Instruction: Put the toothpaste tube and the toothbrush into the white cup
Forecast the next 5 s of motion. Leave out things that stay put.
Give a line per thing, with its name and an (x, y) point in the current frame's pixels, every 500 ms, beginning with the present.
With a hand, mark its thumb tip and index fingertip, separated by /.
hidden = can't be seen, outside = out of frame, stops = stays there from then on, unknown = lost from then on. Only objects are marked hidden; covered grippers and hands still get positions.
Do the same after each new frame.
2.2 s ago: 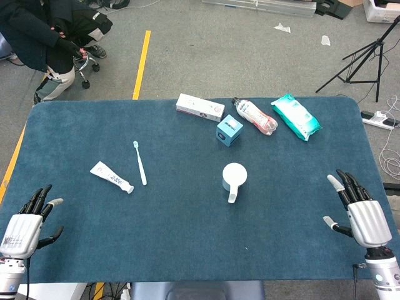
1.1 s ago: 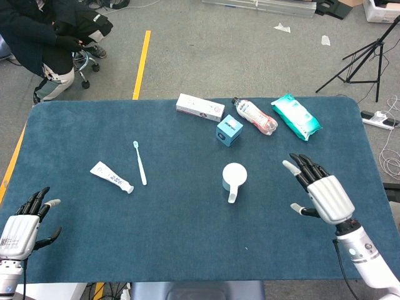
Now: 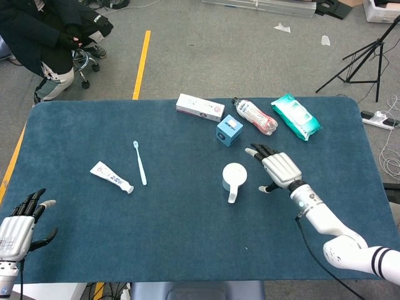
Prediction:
white cup: (234, 179) (234, 179) (234, 179) (234, 179) (234, 179) (234, 181) (227, 179) (210, 178) (194, 177) (183, 176) (178, 176)
left robot hand: (57, 228)/(55, 202) (55, 227)/(54, 201) (54, 227)/(52, 201) (54, 227)/(53, 201) (55, 227)/(53, 202) (55, 228)/(53, 202) (54, 229)/(52, 202) (44, 228)/(40, 201) (31, 229)/(26, 203) (27, 230)/(21, 204) (27, 230)/(20, 204)
right robot hand: (259, 188)/(246, 149) (246, 191)/(233, 154) (239, 193)/(226, 156) (238, 192)/(226, 156) (238, 191)/(225, 160) (238, 190)/(226, 164) (231, 190)/(219, 163) (215, 189)/(202, 161) (198, 188)/(185, 161) (187, 186)/(175, 160) (182, 186)/(171, 159)

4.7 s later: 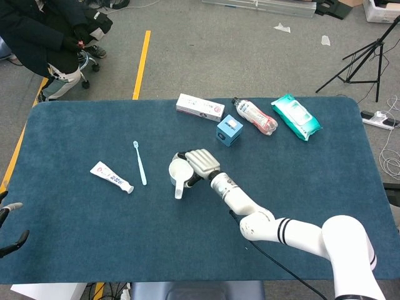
white cup: (181, 175) (176, 176) (174, 176) stops
left robot hand: (28, 230)/(22, 204) (26, 230)/(19, 204) (25, 231)/(18, 205) (25, 231)/(18, 205) (24, 232)/(18, 206) (24, 232)/(18, 206) (26, 233)/(21, 207) (38, 233)/(33, 207) (66, 225)/(68, 199) (89, 208)/(99, 189) (106, 200)/(120, 187)
right robot hand: (185, 185)/(173, 159) (181, 186)/(169, 160) (178, 186)/(168, 160) (177, 187)/(167, 160) (176, 187)/(165, 161) (177, 188)/(163, 155) (182, 186)/(168, 150) (206, 188)/(189, 149) (259, 205)/(245, 160) (298, 228)/(295, 182) (306, 236)/(307, 188)

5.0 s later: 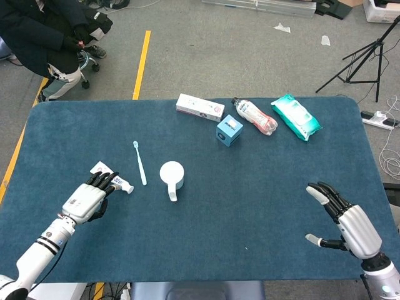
white toothpaste tube: (111, 177) (111, 177) (111, 177) (111, 177) (111, 177) (108, 180) (101, 185) stops
left robot hand: (106, 200)/(120, 187) (119, 199)/(135, 182) (122, 196)/(136, 179) (121, 191)/(134, 173) (113, 189)/(126, 172) (104, 191)/(115, 174) (98, 193)/(107, 175) (101, 197)/(109, 172) (107, 199)/(112, 172) (109, 196)/(110, 174) (109, 193)/(108, 176)

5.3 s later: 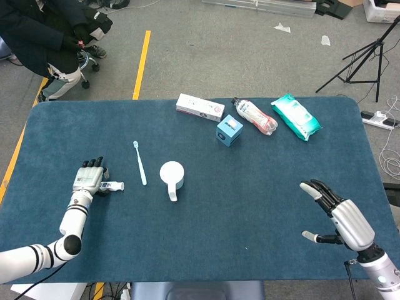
white toothpaste tube: (100, 186) (100, 186) (101, 187) (101, 185) (101, 177) (115, 167) (143, 164) (157, 161) (162, 163) (163, 168) (165, 173)
left robot hand: (109, 193)/(108, 177) (108, 192)/(107, 180) (108, 192)/(106, 181) (106, 188)/(102, 176) (103, 178)/(96, 163) (115, 168)/(109, 154) (143, 165)/(138, 150) (158, 161)/(153, 146) (162, 164)/(158, 149) (164, 169)/(160, 155) (165, 176)/(162, 163)

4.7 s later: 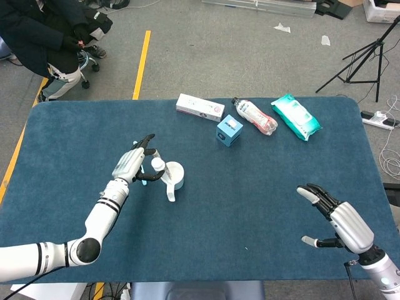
left robot hand: (164, 171)/(160, 157) (166, 178)/(164, 163) (168, 181)/(170, 158) (159, 183)/(161, 153) (121, 181)/(124, 151) (97, 176)/(107, 156) (104, 178)/(118, 165) (116, 181)/(130, 168) (126, 183)/(140, 170) (133, 185)/(146, 174) (135, 188)/(147, 178)

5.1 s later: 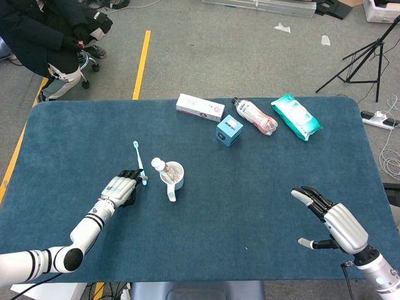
left robot hand: (135, 189)/(148, 178) (136, 191)/(149, 182) (136, 192)/(148, 182) (133, 190)/(144, 181) (123, 184)/(132, 174) (117, 176)/(126, 161) (131, 191)/(128, 156) (130, 182)/(122, 147) (132, 179)/(121, 145) stops

